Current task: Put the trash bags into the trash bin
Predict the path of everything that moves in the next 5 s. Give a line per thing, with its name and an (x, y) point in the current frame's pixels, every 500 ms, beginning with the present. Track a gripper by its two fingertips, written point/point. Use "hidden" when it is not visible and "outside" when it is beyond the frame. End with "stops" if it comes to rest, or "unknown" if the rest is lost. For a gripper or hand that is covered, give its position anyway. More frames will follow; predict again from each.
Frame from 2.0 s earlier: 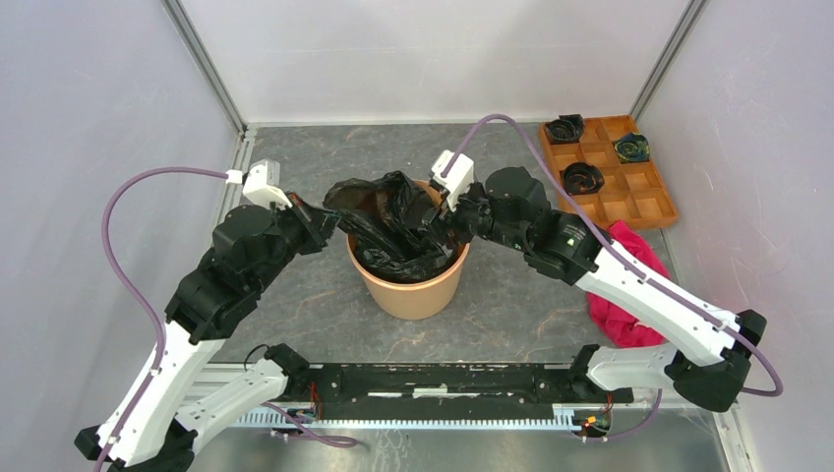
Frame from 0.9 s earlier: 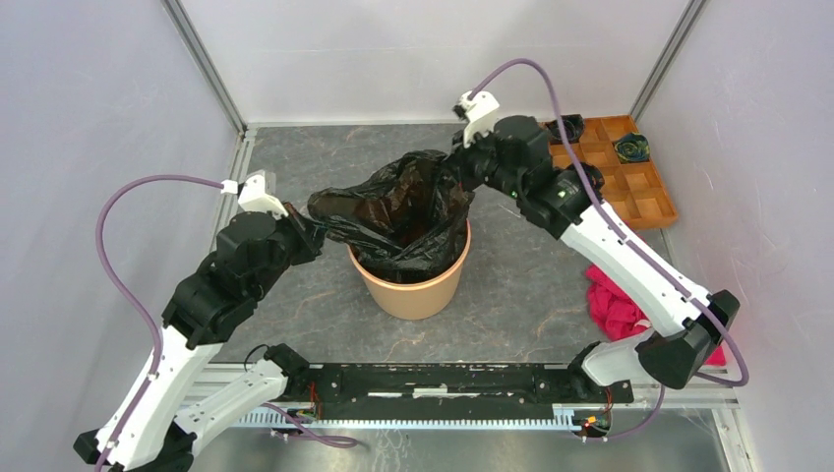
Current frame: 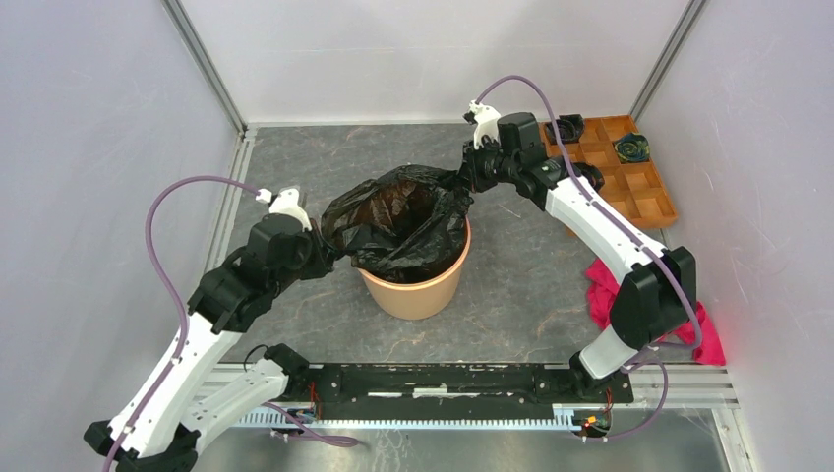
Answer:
black trash bag: (400, 223) (400, 226) (400, 224) (401, 224) (403, 224) (403, 224) (406, 224) (414, 226) stops
robot's left gripper: (335, 252)/(335, 252) (339, 257)/(339, 257) (340, 259)/(340, 259) (341, 262)/(341, 262) (341, 263)/(341, 263) (342, 263)/(342, 263) (347, 269)/(347, 269) (352, 280)/(352, 280) (339, 286)/(339, 286) (338, 290)/(338, 290) (362, 274)/(362, 274)
robot's right gripper: (456, 180)/(457, 179) (467, 189)/(493, 177) (430, 211)/(458, 197) (420, 220)/(454, 216) (416, 221)/(451, 214) (431, 223)/(445, 220) (463, 222)/(463, 222) (472, 263)/(472, 263) (471, 263)/(471, 263) (480, 265)/(480, 265) (485, 252)/(485, 252)

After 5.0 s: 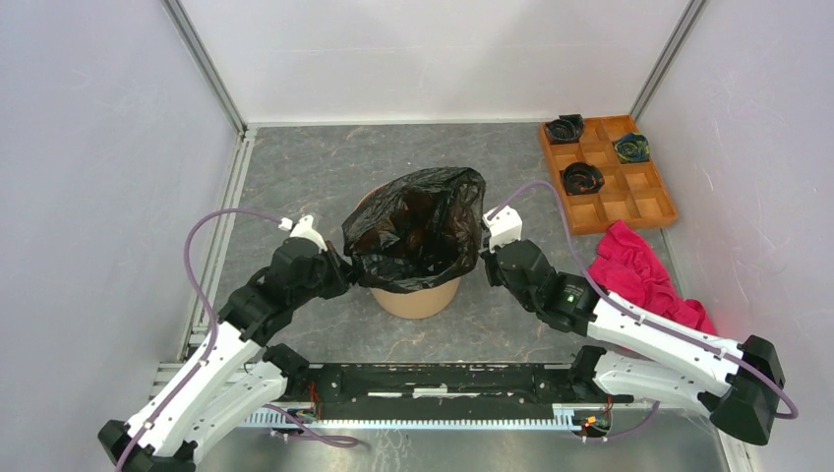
robot's left gripper: (360, 273)/(360, 273) (374, 273)/(374, 273) (375, 269)/(375, 269) (377, 271)/(377, 271) (376, 276)/(376, 276) (371, 269)/(371, 269) (358, 274)/(358, 274) (339, 270)/(351, 266) (335, 213)/(372, 217) (358, 195)/(392, 207) (365, 182)/(373, 184)
robot's right gripper: (485, 252)/(485, 252) (467, 267)/(492, 247) (450, 280)/(480, 266) (457, 278)/(485, 278) (450, 267)/(461, 271) (462, 286)/(465, 287) (465, 289)/(465, 289) (494, 266)/(524, 255) (502, 187)/(541, 170) (479, 172)/(500, 159) (478, 168)/(482, 166)

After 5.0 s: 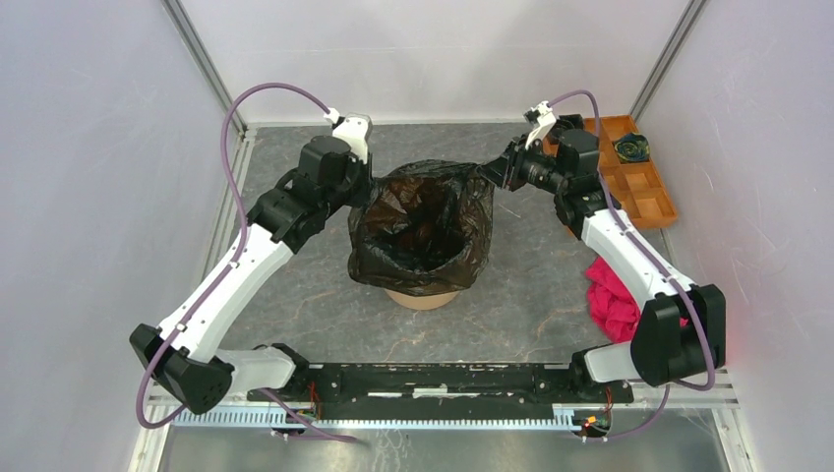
robot's left gripper: (366, 181)/(371, 182) (364, 172)/(364, 172) (358, 187)/(358, 187) (315, 208)/(346, 203) (319, 260)/(342, 248) (343, 271)/(356, 260) (362, 274)/(362, 274) (366, 277)/(366, 277) stops
robot's right gripper: (478, 168)/(482, 166) (474, 169)/(474, 169) (464, 186)/(464, 186) (485, 194)/(502, 189) (494, 248)/(520, 236) (484, 243)/(502, 233) (482, 260)/(488, 256) (479, 258)/(480, 257) (473, 277)/(473, 277) (495, 237)/(509, 234) (482, 215)/(484, 216)

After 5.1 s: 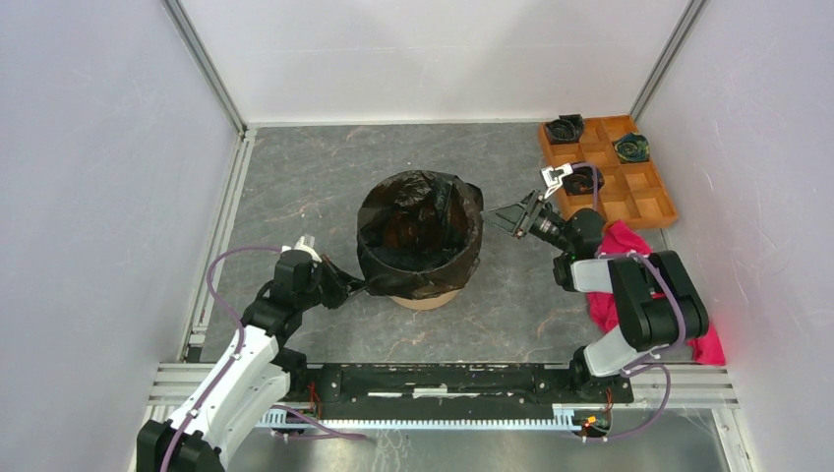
black trash bag: (418, 235) (414, 237) (416, 237) (416, 237) (415, 237) (413, 238) (412, 242) (413, 241) (413, 240) (389, 232) (341, 205)
orange trash bin: (418, 241) (413, 243) (413, 243) (413, 243) (413, 242) (413, 241) (413, 241) (413, 241) (413, 240) (390, 232) (342, 206)
robot's left gripper: (365, 284)/(365, 284) (365, 284)/(365, 284) (363, 291)/(363, 291) (362, 290)/(362, 290) (361, 287)/(361, 287) (361, 287)/(361, 287) (361, 290)/(361, 290) (348, 284)/(350, 281) (294, 259)/(316, 237) (273, 239)/(304, 223) (257, 234)/(291, 221)
robot's right gripper: (478, 214)/(479, 215) (472, 228)/(472, 228) (479, 250)/(479, 250) (473, 284)/(485, 269) (453, 296)/(458, 279) (452, 269)/(452, 269) (457, 293)/(457, 293) (460, 291)/(477, 282) (474, 272)/(503, 255) (444, 270)/(467, 250) (385, 252)/(405, 227)

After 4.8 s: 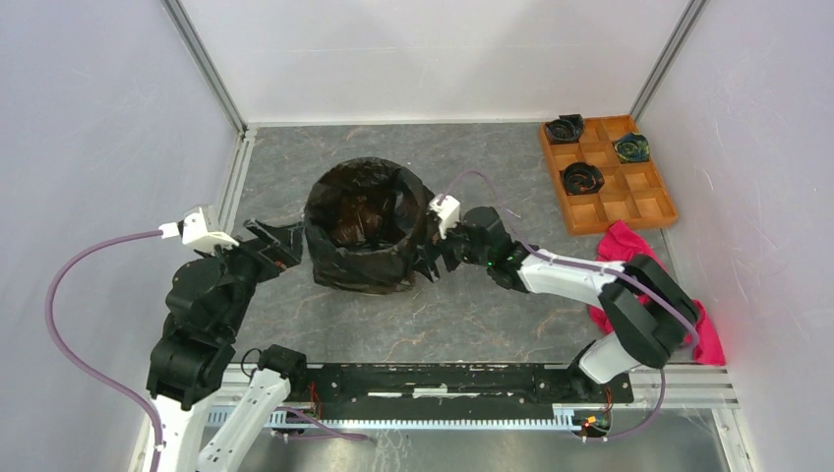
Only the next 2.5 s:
black trash bag: (367, 224) (312, 184) (293, 158) (283, 143) stops
orange trash bin: (369, 224) (313, 185) (294, 160) (284, 146) stops
robot's left gripper: (267, 236)/(300, 222) (246, 239)/(282, 227) (235, 249)/(271, 236) (246, 230)/(282, 217) (255, 187)/(291, 174) (237, 177)/(274, 163)
robot's right gripper: (414, 266)/(434, 242) (344, 225)/(368, 204) (315, 190)/(344, 177) (404, 223)/(435, 199) (518, 198)/(564, 176) (539, 197)/(588, 177)

